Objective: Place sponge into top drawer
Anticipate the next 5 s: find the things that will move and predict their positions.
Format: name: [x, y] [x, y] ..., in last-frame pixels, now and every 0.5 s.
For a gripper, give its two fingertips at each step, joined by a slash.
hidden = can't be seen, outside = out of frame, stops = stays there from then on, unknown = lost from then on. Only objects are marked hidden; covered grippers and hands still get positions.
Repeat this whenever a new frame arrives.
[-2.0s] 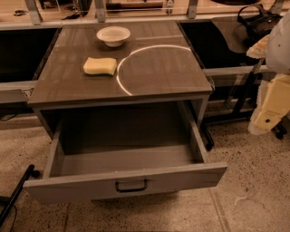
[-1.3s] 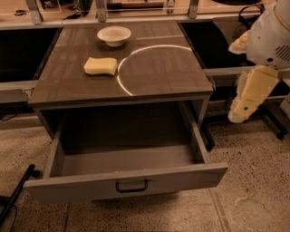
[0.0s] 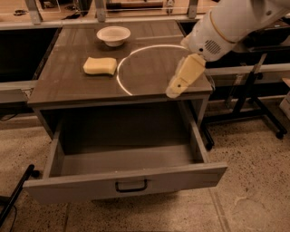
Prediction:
robot gripper: [171, 94]/[182, 43] [152, 86]/[169, 38] [141, 82]/[161, 37] [134, 81]/[155, 39] [123, 79]/[144, 42] [114, 79]/[133, 43] [107, 78]/[126, 43] [103, 78]/[121, 43] [99, 78]/[116, 44] [97, 79]/[111, 49] [95, 76]/[102, 57]

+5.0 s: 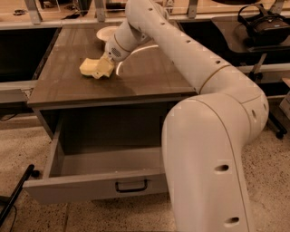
yellow sponge: [97, 68] [95, 68] [99, 68] [97, 71] [95, 79] [99, 94] [103, 109] [108, 119] [111, 124] [114, 129] [117, 133]
robot gripper: [95, 76]/[102, 57] [97, 75]/[102, 60] [101, 75]/[107, 60] [98, 78]/[104, 63] [97, 86]/[102, 70] [101, 102]/[106, 85] [106, 117]/[110, 99] [109, 127]/[114, 109] [112, 132]/[117, 115] [115, 137]/[120, 120] [118, 140]/[123, 125]

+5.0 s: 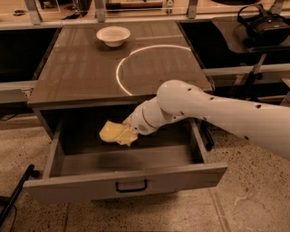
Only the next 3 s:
yellow sponge: [117, 133] [120, 138] [123, 140] [127, 141] [132, 142] stops
robot gripper: [118, 140]/[123, 125] [122, 144]/[127, 130] [123, 146]/[129, 133] [127, 147]/[133, 134] [130, 147]/[137, 135] [130, 155]/[151, 124] [138, 156]/[163, 119]

